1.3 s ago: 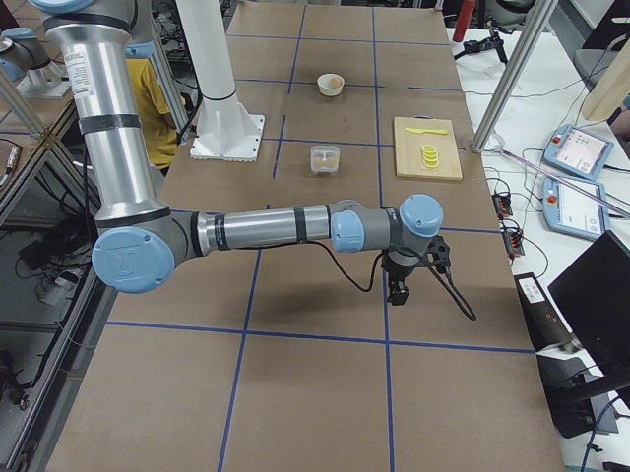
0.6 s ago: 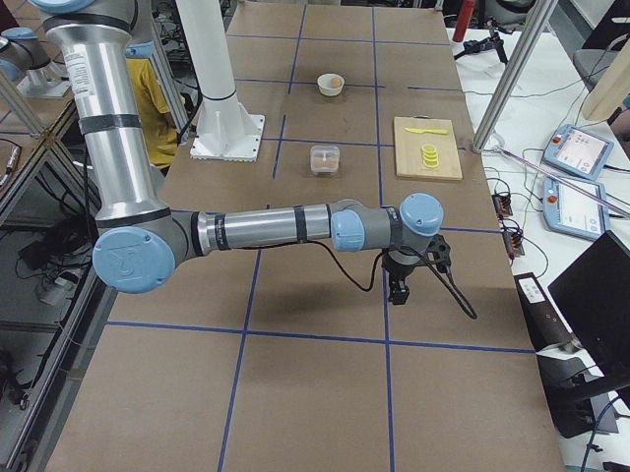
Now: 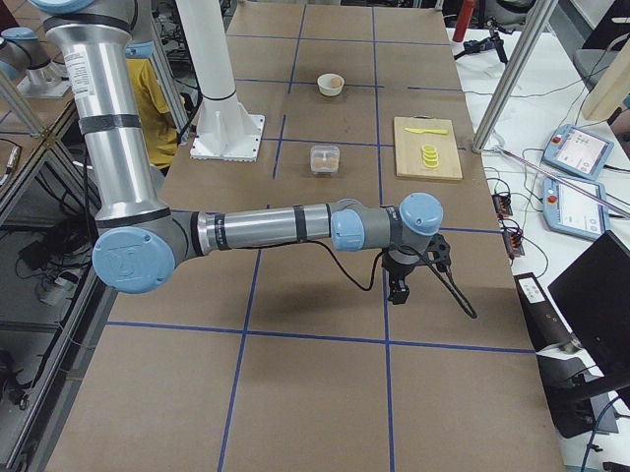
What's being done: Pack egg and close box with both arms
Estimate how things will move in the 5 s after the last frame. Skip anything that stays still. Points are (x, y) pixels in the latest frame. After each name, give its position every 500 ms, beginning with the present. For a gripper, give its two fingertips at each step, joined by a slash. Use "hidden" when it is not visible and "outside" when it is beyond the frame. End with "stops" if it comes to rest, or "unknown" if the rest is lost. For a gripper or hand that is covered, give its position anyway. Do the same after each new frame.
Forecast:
robot's left gripper: outside/(365, 1) outside outside outside (373, 7)/(366, 12) (371, 23)/(361, 31) (362, 42)/(350, 51) (347, 61)/(335, 69) (335, 73)/(325, 80) (334, 77)/(325, 83) (334, 78)/(326, 84)
robot's right gripper: (385, 268)/(392, 299) (387, 267)/(394, 298) (387, 269)/(395, 300) (384, 271)/(393, 302) (377, 280)/(387, 311) (376, 281)/(386, 312) (375, 281)/(385, 311) stops

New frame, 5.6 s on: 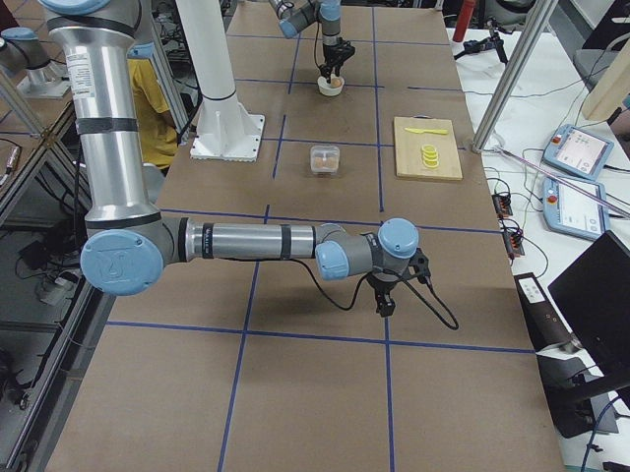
brown egg: (336, 84) (336, 84) (336, 84) (336, 84) (336, 84) (336, 84) (336, 83) (342, 76) (349, 81) (350, 94) (341, 116)
robot's left gripper: (335, 83)/(327, 89) (335, 83)/(327, 89) (335, 83)/(327, 89) (335, 84)/(327, 90) (335, 85)/(327, 91) (335, 86)/(328, 92) (334, 87)/(329, 91) (338, 79)/(332, 84) (349, 81)/(343, 86) (348, 104)/(341, 108) (340, 127)/(333, 130)

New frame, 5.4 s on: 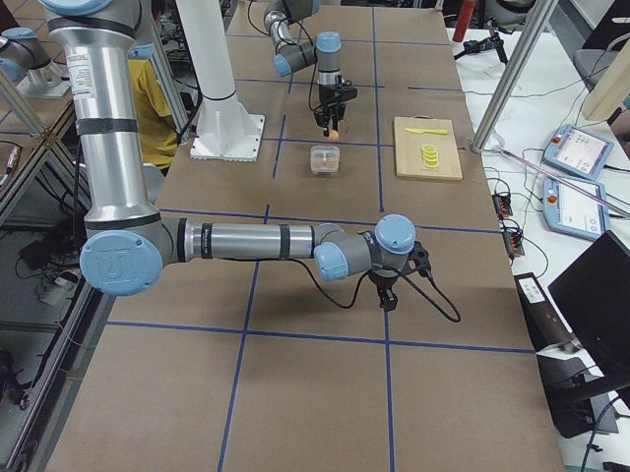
brown egg: (334, 135) (328, 141) (323, 148) (321, 151) (320, 153) (320, 153) (320, 153) hidden hidden hidden hidden
robot's left gripper: (332, 139)/(324, 143) (327, 147)/(319, 151) (321, 150)/(314, 153) (320, 150)/(312, 154) (324, 145)/(309, 153) (332, 140)/(317, 148) (357, 105)/(346, 115) (380, 70)/(369, 80) (388, 52)/(376, 63) stops
robot's right gripper: (372, 277)/(383, 306) (372, 276)/(383, 306) (373, 276)/(383, 306) (373, 276)/(383, 305) (373, 275)/(384, 305) (374, 274)/(384, 303) (371, 251)/(378, 279) (355, 203)/(355, 227) (339, 184)/(339, 188) (333, 155)/(333, 155) (341, 140)/(341, 140)

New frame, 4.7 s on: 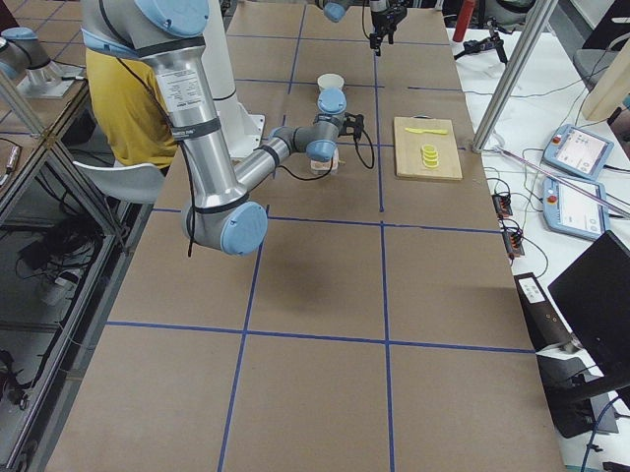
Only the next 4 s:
robot's left gripper: (388, 50)/(377, 61) (390, 39)/(379, 50) (384, 18)/(375, 27) outside/(377, 1) outside outside outside/(365, 2) outside/(360, 5) outside/(360, 6)
robot's right gripper: (332, 142)/(332, 142) (355, 146)/(353, 151) (378, 184)/(375, 205) (379, 221)/(379, 250) (370, 250)/(374, 280) (366, 264)/(372, 293) stops

